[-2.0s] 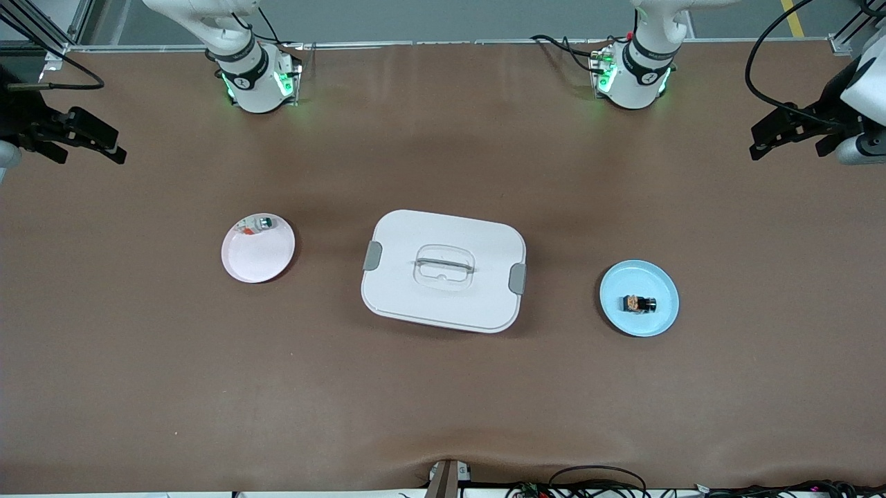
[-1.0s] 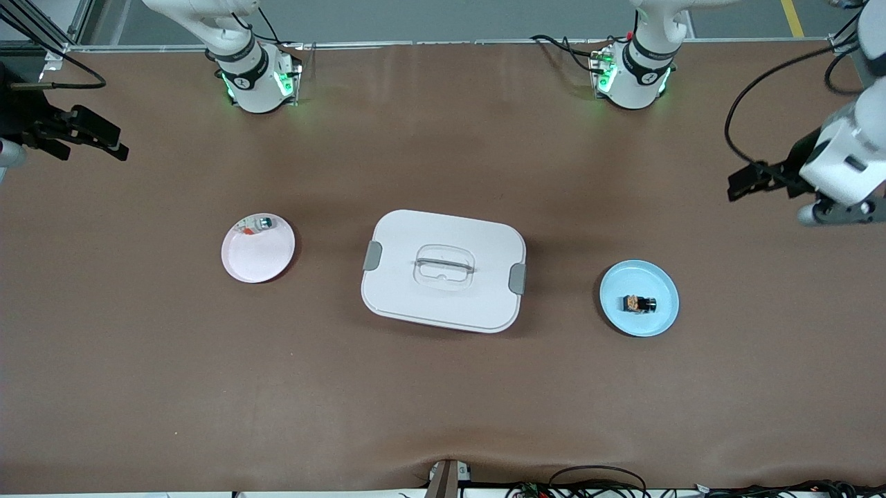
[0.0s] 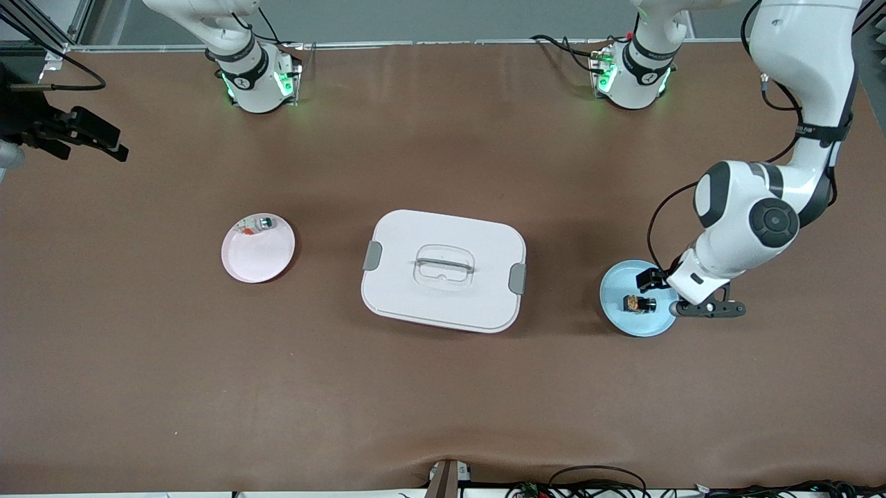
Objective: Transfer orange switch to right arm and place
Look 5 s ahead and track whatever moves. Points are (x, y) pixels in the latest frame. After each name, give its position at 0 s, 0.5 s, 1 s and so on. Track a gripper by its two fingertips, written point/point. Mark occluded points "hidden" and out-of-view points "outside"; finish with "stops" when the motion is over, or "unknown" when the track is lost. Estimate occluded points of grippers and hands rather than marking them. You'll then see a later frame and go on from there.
orange and black switch: (640, 304) (640, 304) (640, 304) (640, 304) (639, 304) (638, 303) (642, 300) (659, 282) (640, 256) (575, 230) (511, 203)
robot's left gripper: (644, 290)/(683, 291) (631, 302)/(671, 305) (625, 304)/(663, 309) (622, 303)/(659, 308) (622, 304)/(657, 308) (626, 306)/(653, 309) (630, 307)/(659, 311) (654, 288)/(687, 289) (648, 260)/(681, 259) (612, 232)/(643, 225) (517, 204)/(542, 186)
robot's right gripper: (70, 155)/(124, 156) (70, 155)/(123, 158) (67, 156)/(121, 159) (66, 158)/(121, 160) (68, 158)/(122, 160) (67, 158)/(122, 160) (66, 159)/(121, 161) (64, 160)/(118, 162) (57, 153)/(113, 155) (57, 150)/(113, 153) (108, 159)/(155, 159)

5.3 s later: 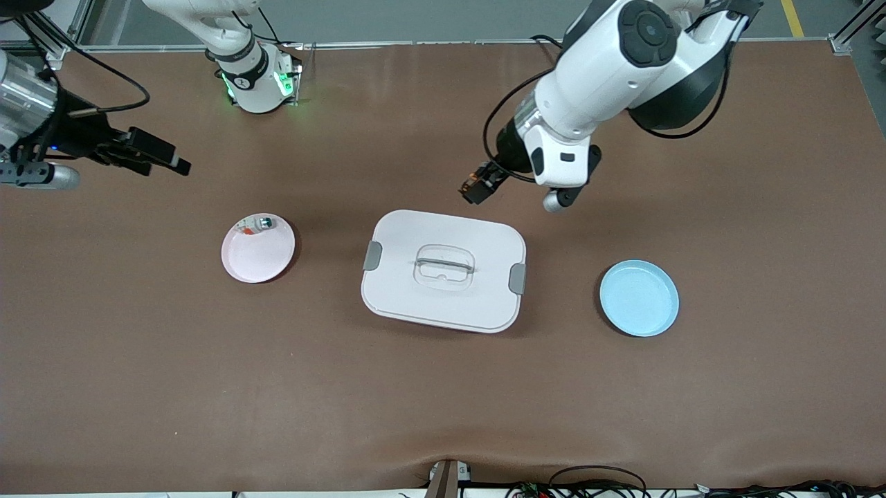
orange and black switch: (471, 187) (413, 179) (383, 177) (375, 179) (375, 180) (376, 180) (378, 181) (380, 185) (382, 190) (382, 197) (359, 206)
robot's left gripper: (469, 198)/(489, 174) (403, 193)/(416, 163) (377, 188)/(386, 156) (372, 194)/(382, 163) (373, 195)/(383, 164) (373, 195)/(383, 165) (374, 197)/(384, 167) (375, 197)/(385, 167) (385, 211)/(398, 169) (444, 237)/(462, 196) (563, 250)/(600, 220)
robot's right gripper: (149, 170)/(186, 170) (220, 172)/(243, 168) (303, 164)/(326, 154) (344, 171)/(371, 160) (359, 180)/(388, 169) (366, 184)/(396, 173) (382, 182)/(397, 176) (385, 182)/(397, 177) (387, 186)/(398, 182) (386, 190)/(399, 182) (361, 205)/(373, 193)

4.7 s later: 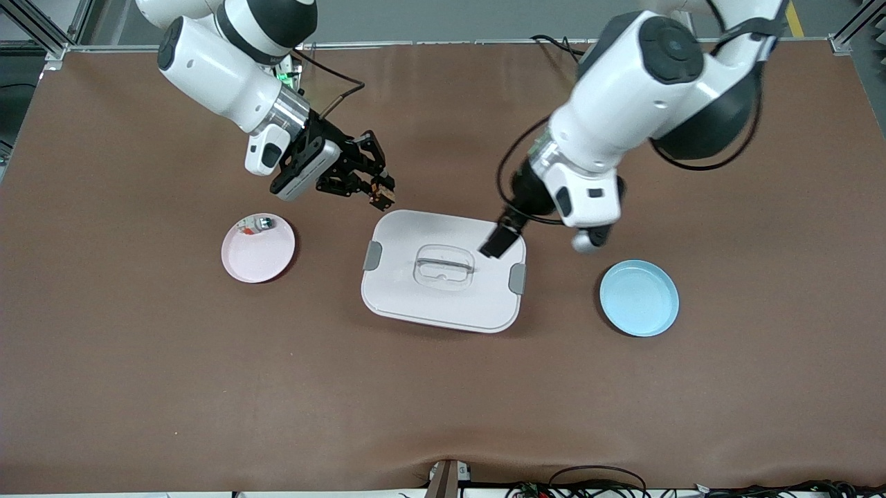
orange and black switch: (381, 199) (347, 209) (292, 221) (267, 226) (255, 234) (254, 248) (257, 253) (263, 251) stops
robot's left gripper: (484, 252)/(506, 213) (613, 249)/(656, 222) (734, 232)/(789, 218) (766, 198)/(828, 192) (769, 169)/(828, 164) (762, 169)/(821, 165) (769, 172)/(829, 167) (772, 178)/(832, 173) (767, 179)/(826, 174) (758, 174)/(819, 170) (756, 165)/(817, 162)
robot's right gripper: (381, 196)/(394, 186) (340, 213)/(351, 200) (285, 228)/(292, 213) (259, 229)/(264, 215) (245, 237)/(250, 224) (248, 255)/(253, 242) (248, 261)/(252, 249) (258, 258)/(262, 246) (261, 258)/(264, 246) (256, 266)/(264, 234) (242, 259)/(250, 225)

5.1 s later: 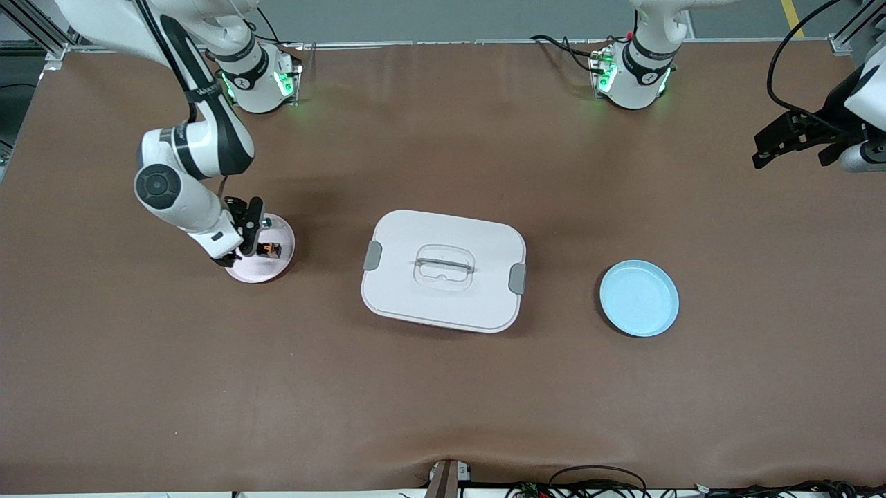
robot's right gripper: (237, 257)/(245, 222) (200, 242)/(215, 205) (142, 220)/(172, 185) (106, 195)/(150, 171) (103, 177)/(152, 164) (80, 171)/(132, 166) (47, 163)/(104, 160) (61, 166)/(116, 172) (30, 168)/(89, 165) (3, 165)/(66, 164) outside/(59, 163)

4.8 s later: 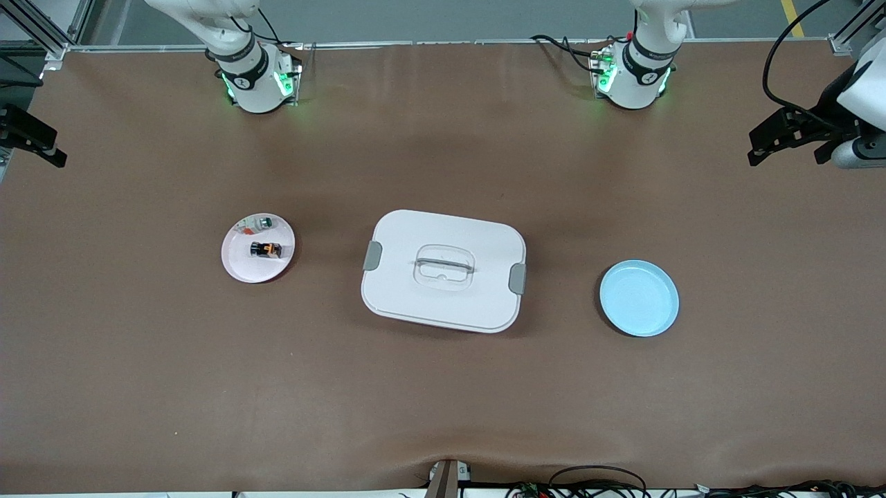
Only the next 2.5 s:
robot's right gripper: outside/(62, 162) (5, 159)/(67, 156) (18, 154)/(78, 150) (26, 144)/(84, 140) (29, 144)/(87, 140) (22, 148)/(81, 144)

